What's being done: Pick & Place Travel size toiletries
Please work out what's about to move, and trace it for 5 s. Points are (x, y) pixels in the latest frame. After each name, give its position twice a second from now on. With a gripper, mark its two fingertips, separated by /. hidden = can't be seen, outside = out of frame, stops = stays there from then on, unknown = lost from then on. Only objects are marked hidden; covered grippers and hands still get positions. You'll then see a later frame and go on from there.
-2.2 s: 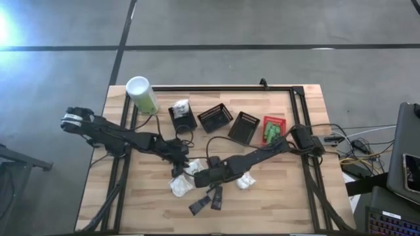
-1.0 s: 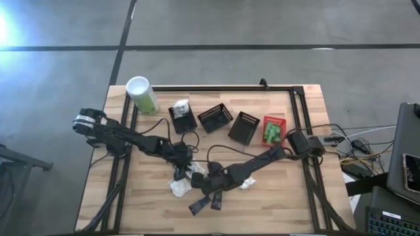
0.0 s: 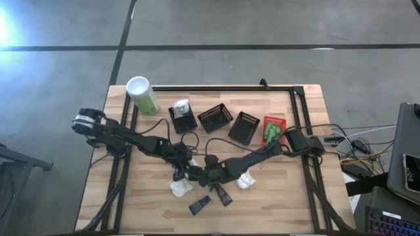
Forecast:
bag of cotton balls: (192, 168) (193, 167) (194, 156) (190, 166) (191, 170) (192, 170) (191, 171) (188, 168) (185, 154) (182, 133) (179, 112)
robot's left gripper: (190, 167)/(190, 172) (184, 164)/(184, 169) (177, 148)/(178, 154) (180, 154)/(179, 160) (192, 160)/(190, 167) (196, 165)/(194, 172) (195, 167)/(195, 168) (193, 162)/(193, 163) (187, 140)/(187, 142) (174, 113)/(175, 114) (173, 109)/(174, 109)
robot's right gripper: (194, 174)/(198, 174) (196, 173)/(197, 173) (198, 161)/(198, 161) (198, 169)/(198, 169) (199, 171)/(199, 171) (200, 171)/(200, 171) (199, 171)/(199, 170) (201, 173)/(204, 165) (215, 153)/(225, 144) (220, 146)/(230, 141) (220, 145)/(230, 142)

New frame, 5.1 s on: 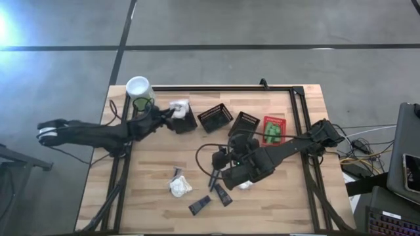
robot's left gripper: (174, 109)/(175, 109) (179, 107)/(180, 107) (182, 107)/(183, 108) (181, 108)/(184, 109) (178, 108)/(183, 110) (175, 108)/(179, 110) (181, 120)/(184, 123) (179, 137)/(182, 140) (177, 157)/(179, 159) (167, 169)/(169, 172) (165, 165)/(169, 172)
robot's right gripper: (220, 146)/(230, 142) (220, 145)/(230, 142) (219, 146)/(231, 142) (220, 146)/(230, 143) (219, 146)/(231, 142) (219, 146)/(232, 142) (219, 148)/(232, 144) (219, 143)/(231, 137) (221, 142)/(229, 131) (208, 144)/(219, 136) (212, 152)/(224, 143)

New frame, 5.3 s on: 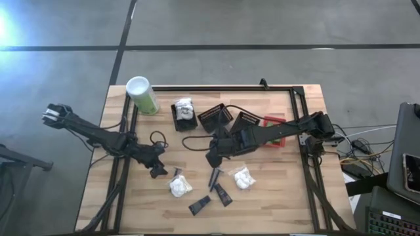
bag of cotton balls: (180, 186) (180, 186) (180, 186) (180, 186) (181, 186) (181, 184) (183, 176) (184, 167) (182, 149) (175, 123) (180, 124)
robot's left gripper: (164, 167)/(168, 173) (167, 172)/(170, 179) (168, 177)/(171, 184) (171, 181)/(173, 187) (171, 183)/(173, 189) (172, 185)/(173, 189) (173, 186)/(173, 186) (178, 175)/(178, 176) (176, 156)/(176, 156) (167, 127)/(167, 127) (170, 122)/(170, 122)
robot's right gripper: (213, 153)/(224, 145) (213, 155)/(223, 146) (213, 158)/(224, 148) (213, 158)/(223, 149) (214, 158)/(224, 149) (215, 159)/(225, 149) (215, 158)/(224, 150) (213, 160)/(221, 153) (203, 158)/(212, 149) (200, 137)/(207, 130) (203, 127)/(208, 119)

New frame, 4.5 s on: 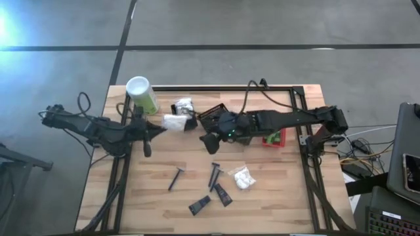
bag of cotton balls: (175, 123) (180, 124) (182, 130) (185, 131) (186, 133) (187, 134) stops
robot's left gripper: (167, 127)/(167, 127) (170, 122)/(170, 122) (172, 124)/(172, 125) (177, 125)/(177, 126) (181, 128)/(181, 128) (183, 129)/(183, 129) (184, 132)/(184, 132) (186, 132)/(186, 132) (186, 131)/(186, 132) (186, 128)/(185, 135) (181, 128)/(182, 137)
robot's right gripper: (200, 137)/(207, 130) (203, 127)/(208, 119) (197, 133)/(202, 122) (193, 136)/(199, 125) (191, 140)/(197, 128) (191, 141)/(196, 129) (192, 138)/(196, 127) (193, 137)/(195, 130) (194, 132)/(194, 132) (196, 133)/(197, 133) (198, 135)/(198, 135)

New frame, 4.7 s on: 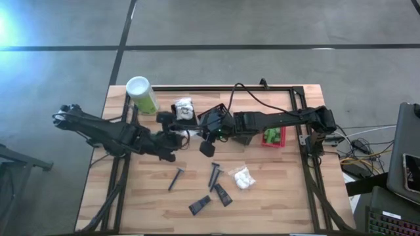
bag of cotton balls: (189, 133) (190, 133) (192, 133) (193, 133) (194, 130) (199, 120) (211, 104) (221, 91) (222, 88) (224, 85) (225, 82)
robot's left gripper: (184, 127)/(184, 135) (185, 131)/(185, 140) (191, 133)/(191, 141) (191, 135)/(191, 136) (189, 127)/(190, 128) (180, 117)/(182, 123) (191, 111)/(194, 114) (201, 90)/(203, 92) (205, 88)/(208, 87) (209, 87)/(211, 85) (213, 88)/(215, 85)
robot's right gripper: (197, 133)/(198, 133) (198, 136)/(198, 136) (198, 136)/(198, 136) (198, 136)/(199, 136) (198, 136)/(198, 135) (207, 122)/(207, 122) (213, 110)/(214, 109) (223, 98)/(224, 98) (225, 94)/(225, 94) (225, 89)/(225, 88) (225, 89)/(225, 88)

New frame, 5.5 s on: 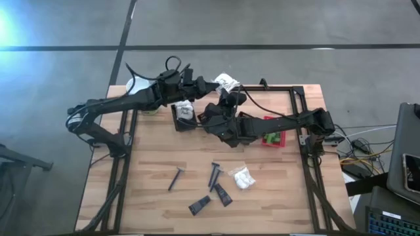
bag of cotton balls: (226, 84) (225, 84) (225, 84) (222, 82) (217, 78) (191, 88) (184, 102) (185, 106) (186, 110) (184, 111) (182, 112)
robot's left gripper: (216, 85)/(218, 83) (216, 82)/(218, 80) (217, 81)/(218, 81) (216, 79)/(216, 79) (212, 78)/(212, 78) (185, 91)/(185, 91) (181, 104)/(181, 104) (184, 112)/(184, 112) (183, 110)/(183, 110) (182, 116)/(182, 116) (181, 117)/(180, 117)
robot's right gripper: (223, 89)/(224, 89) (222, 89)/(223, 89) (221, 90)/(222, 90) (219, 94)/(221, 92) (214, 109)/(221, 102) (209, 117)/(220, 111) (189, 136)/(193, 128) (214, 124)/(218, 119) (229, 121)/(231, 120) (231, 127)/(231, 127) (231, 128)/(231, 128)

